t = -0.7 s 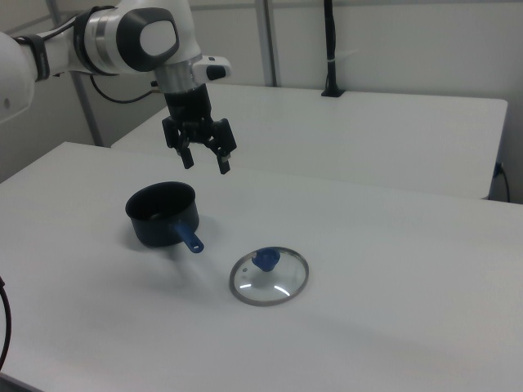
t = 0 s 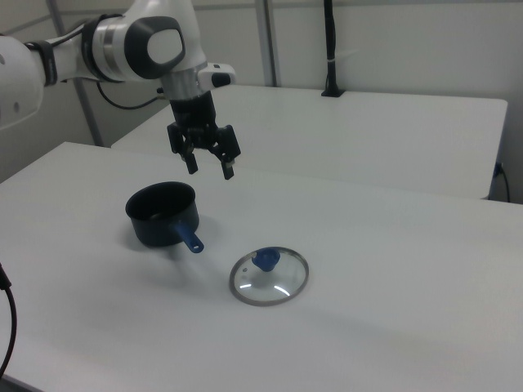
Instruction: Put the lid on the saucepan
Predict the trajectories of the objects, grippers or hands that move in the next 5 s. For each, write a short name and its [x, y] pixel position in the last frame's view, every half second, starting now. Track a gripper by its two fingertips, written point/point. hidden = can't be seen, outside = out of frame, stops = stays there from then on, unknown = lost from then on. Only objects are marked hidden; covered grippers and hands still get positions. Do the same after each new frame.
glass lid with blue knob: [269, 276] [269, 276] [269, 276] [269, 276] [271, 264] [265, 242] [215, 209] [190, 199] [175, 198] [160, 196] [155, 197]
gripper: [229, 177]/[197, 173] [259, 210]/[226, 204] [287, 247]/[251, 241] [285, 260]/[252, 254] [281, 262]/[257, 258] [284, 227]/[260, 224] [232, 193]/[209, 191] [167, 182]/[147, 180] [161, 185]/[141, 184] stops

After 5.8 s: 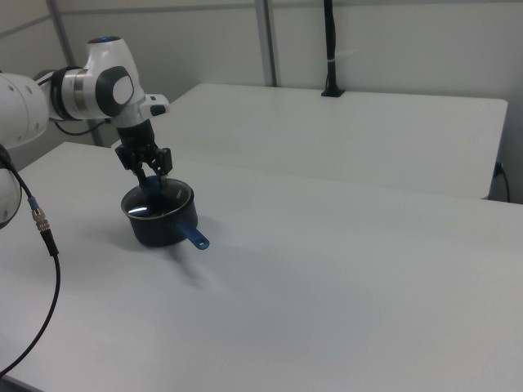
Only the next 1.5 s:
gripper: [164, 187]/[146, 184] [167, 186]/[146, 183] [168, 181]/[139, 178] [155, 161]/[125, 158]

